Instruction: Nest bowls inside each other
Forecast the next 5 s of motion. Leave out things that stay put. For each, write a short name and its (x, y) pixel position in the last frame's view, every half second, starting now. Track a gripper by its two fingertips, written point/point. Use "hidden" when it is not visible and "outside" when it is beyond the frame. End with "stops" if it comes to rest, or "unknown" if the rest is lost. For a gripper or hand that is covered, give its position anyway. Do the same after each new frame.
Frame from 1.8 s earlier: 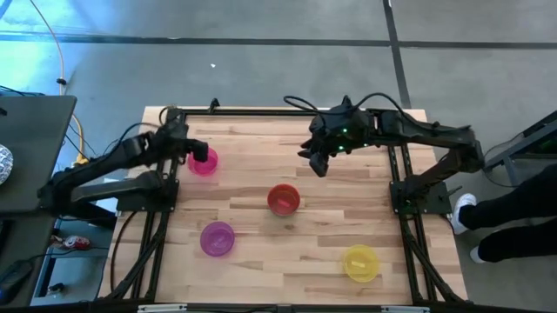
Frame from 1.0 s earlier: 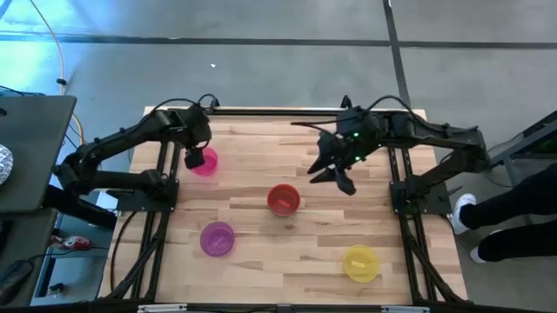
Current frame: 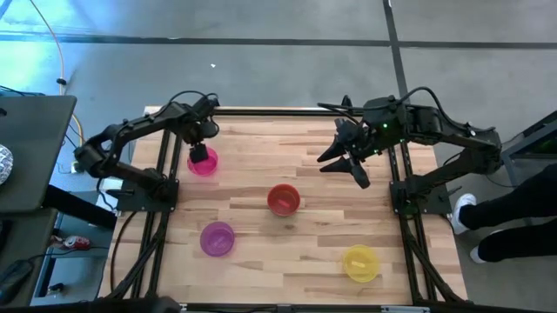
pink bowl: (203, 162) (203, 162) (203, 162) (203, 162) (203, 162) (209, 162) (212, 161) (228, 167) (244, 172) (262, 179) (277, 187)
robot's left gripper: (198, 140)/(201, 150) (202, 142)/(205, 151) (205, 143)/(207, 150) (204, 144)/(206, 151) (205, 147)/(207, 154) (207, 151)/(207, 152) (210, 149)/(210, 149) (227, 150)/(227, 150) (242, 161)/(242, 161) (261, 163)/(261, 163) (276, 178)/(276, 178)
robot's right gripper: (321, 171)/(318, 162) (321, 171)/(318, 162) (320, 171)/(318, 162) (320, 171)/(318, 162) (320, 170)/(318, 162) (320, 170)/(318, 162) (320, 168)/(318, 160) (324, 166)/(321, 157) (338, 155)/(336, 146) (349, 153)/(346, 143) (350, 155)/(348, 145)

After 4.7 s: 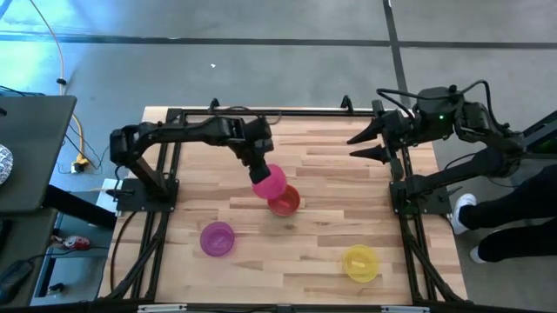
pink bowl: (269, 182) (282, 191) (282, 194) (283, 197) (283, 199) (280, 200) (281, 196) stops
robot's left gripper: (266, 171)/(266, 171) (283, 179)/(283, 179) (279, 180)/(279, 180) (280, 182)/(280, 182) (280, 188)/(280, 188) (277, 187)/(277, 187) (281, 182)/(282, 188) (282, 176)/(283, 184) (261, 182)/(261, 191) (255, 182)/(253, 192) (244, 188)/(241, 199)
robot's right gripper: (350, 154)/(347, 144) (350, 156)/(348, 147) (351, 158)/(349, 148) (351, 158)/(349, 148) (352, 158)/(349, 149) (352, 158)/(349, 149) (352, 159)/(350, 150) (353, 160)/(350, 151) (354, 162)/(352, 153) (360, 158)/(357, 149) (375, 148)/(372, 138)

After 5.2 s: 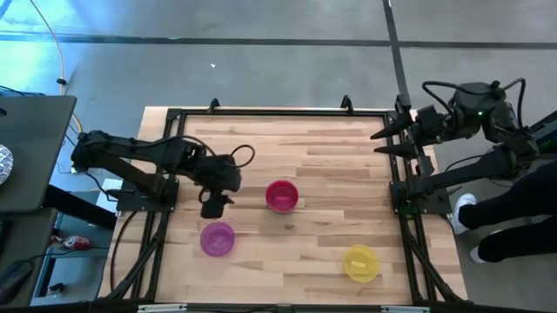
purple bowl: (218, 239) (218, 239) (218, 239) (218, 239) (218, 239) (218, 239) (221, 236) (237, 218) (254, 200) (268, 198) (277, 196)
robot's left gripper: (236, 192)/(234, 202) (229, 195)/(227, 205) (217, 207)/(215, 216) (216, 215)/(214, 224) (221, 219)/(219, 228) (222, 222)/(221, 227) (223, 222)/(223, 222) (234, 205)/(234, 205) (254, 184)/(254, 184) (277, 179)/(277, 179) (282, 179)/(282, 179)

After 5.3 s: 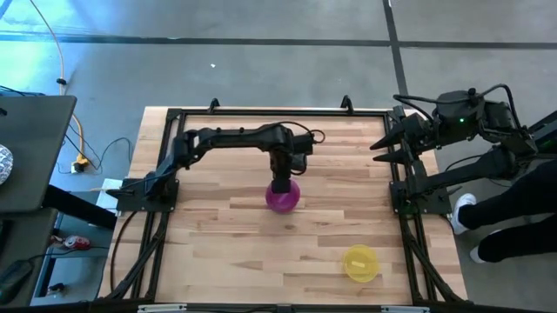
robot's left gripper: (284, 180)/(284, 180) (284, 182)/(284, 182) (284, 179)/(283, 185) (273, 164)/(272, 174) (268, 140)/(268, 151) (249, 119)/(250, 131) (229, 108)/(231, 121) (219, 103)/(222, 117) stops
robot's right gripper: (373, 159)/(370, 150) (373, 159)/(370, 150) (373, 160)/(370, 151) (380, 163)/(379, 155) (385, 189)/(386, 183) (371, 218)/(371, 213) (370, 231)/(369, 224) (361, 251)/(362, 244) stops

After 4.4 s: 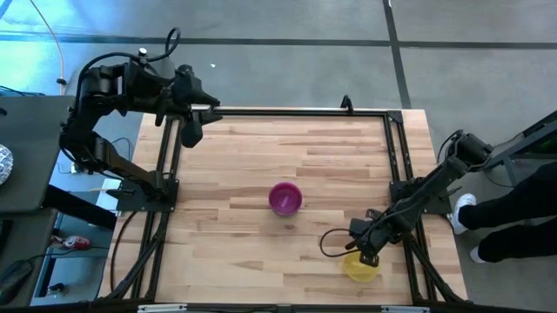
yellow bowl: (361, 264) (361, 265) (358, 266) (359, 269) (355, 268) (341, 254) (316, 222) (296, 205) (286, 198) stops
robot's left gripper: (219, 104)/(222, 117) (219, 104)/(222, 117) (219, 104)/(221, 117) (219, 105)/(222, 118) (219, 105)/(222, 118) (217, 108)/(218, 122) (208, 110)/(209, 124) (194, 107)/(195, 121) (180, 109)/(181, 124) stops
robot's right gripper: (361, 248)/(362, 241) (362, 248)/(362, 242) (359, 247)/(359, 247) (360, 251)/(360, 251) (360, 249)/(360, 249) (349, 239)/(349, 239) (329, 207)/(329, 207) (309, 188)/(309, 188) (296, 186)/(296, 186) (301, 186)/(301, 186) (296, 188)/(296, 188)

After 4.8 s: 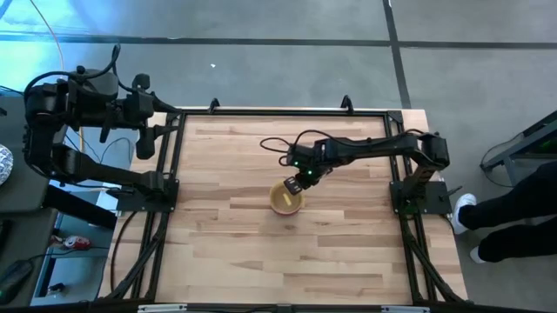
robot's left gripper: (180, 112)/(182, 126) (180, 112)/(182, 126) (180, 112)/(182, 126) (180, 112)/(182, 126) (188, 120)/(188, 134) (197, 128)/(196, 143) (200, 119)/(204, 131) (213, 128)/(217, 139) (217, 144)/(221, 155) (215, 154)/(218, 165) (217, 160)/(219, 172)
robot's right gripper: (299, 186)/(299, 186) (296, 190)/(296, 190) (296, 192)/(296, 192) (291, 194)/(293, 192) (286, 188)/(288, 184) (292, 181)/(292, 176) (302, 166)/(301, 160) (320, 164)/(320, 158) (341, 166)/(341, 160) (338, 172)/(338, 167) (342, 176)/(341, 171)

